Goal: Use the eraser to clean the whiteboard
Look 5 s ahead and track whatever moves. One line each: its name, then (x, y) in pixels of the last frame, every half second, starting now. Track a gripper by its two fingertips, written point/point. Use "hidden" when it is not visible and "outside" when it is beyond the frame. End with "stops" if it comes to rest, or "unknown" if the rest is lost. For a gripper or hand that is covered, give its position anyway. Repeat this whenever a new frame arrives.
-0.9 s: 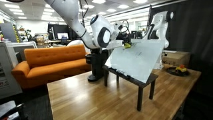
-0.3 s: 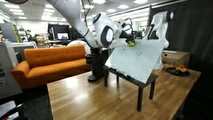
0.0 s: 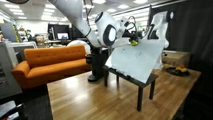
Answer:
yellow smiley eraser: (134, 43) (137, 43) (135, 44) (130, 46) (127, 49) (123, 52) (119, 58) (114, 62) (110, 62) (106, 59) (103, 57)
gripper: (137, 41)/(132, 43) (140, 41)/(135, 43) (138, 42)/(133, 44) (133, 45)/(128, 46) (129, 46)/(124, 47) (126, 49)/(121, 50) (122, 56)/(117, 57) (118, 62)/(112, 63) (113, 61)/(108, 61) (110, 59)/(104, 59) (108, 56)/(102, 56)

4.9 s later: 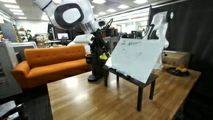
yellow smiley eraser: (104, 57) (99, 58) (95, 59) (95, 64) (98, 81) (101, 94) (103, 100) (104, 103) (106, 106) stops
gripper: (108, 56)/(103, 56) (103, 58)/(97, 57) (99, 60)/(93, 59) (99, 64)/(93, 63) (101, 83)/(95, 81) (105, 95)/(99, 93) (107, 101)/(101, 99) (107, 102)/(101, 101) (110, 101)/(99, 98) (110, 93)/(99, 91) (109, 91)/(98, 90)

